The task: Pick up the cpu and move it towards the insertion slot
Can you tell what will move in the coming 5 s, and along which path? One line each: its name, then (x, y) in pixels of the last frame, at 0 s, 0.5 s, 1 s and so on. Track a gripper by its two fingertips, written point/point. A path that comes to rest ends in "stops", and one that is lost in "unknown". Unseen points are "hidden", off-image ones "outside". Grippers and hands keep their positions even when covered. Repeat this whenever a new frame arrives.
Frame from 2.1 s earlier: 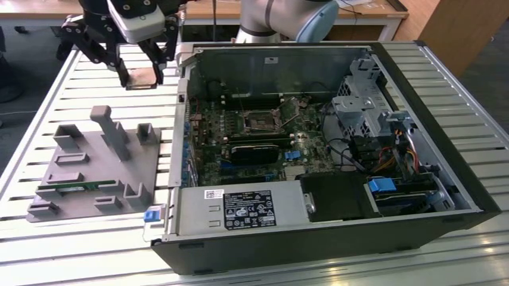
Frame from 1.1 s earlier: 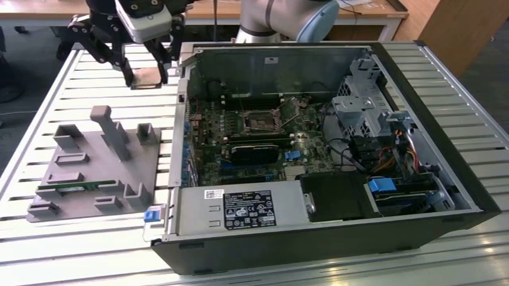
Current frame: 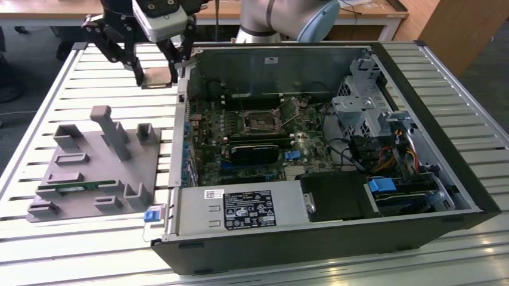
square metallic CPU: (156, 77) (160, 77) (164, 77) (167, 77) (170, 76) (175, 76) (179, 76) (184, 74) (190, 72) (197, 71) (204, 69)
gripper: (173, 79)/(144, 80) (177, 78)/(148, 80) (180, 78)/(151, 79) (185, 78)/(155, 79) (187, 78)/(158, 79) (192, 78)/(163, 79) (197, 78)/(168, 79) (200, 76)/(172, 77) (204, 73)/(176, 74) (210, 71)/(183, 72) (219, 70)/(192, 70)

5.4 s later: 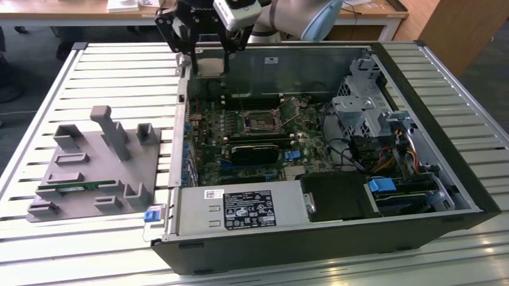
square metallic CPU: (210, 68) (215, 67) (220, 66) (224, 64) (227, 63) (232, 62) (237, 61) (242, 60) (246, 60) (252, 59) (257, 58)
gripper: (225, 69)/(198, 70) (231, 68)/(204, 69) (234, 67)/(208, 68) (237, 66)/(211, 66) (241, 64)/(215, 65) (245, 63)/(220, 64) (250, 63)/(225, 63) (255, 62)/(231, 63) (260, 62)/(236, 62) (266, 60)/(242, 61) (269, 60)/(246, 60)

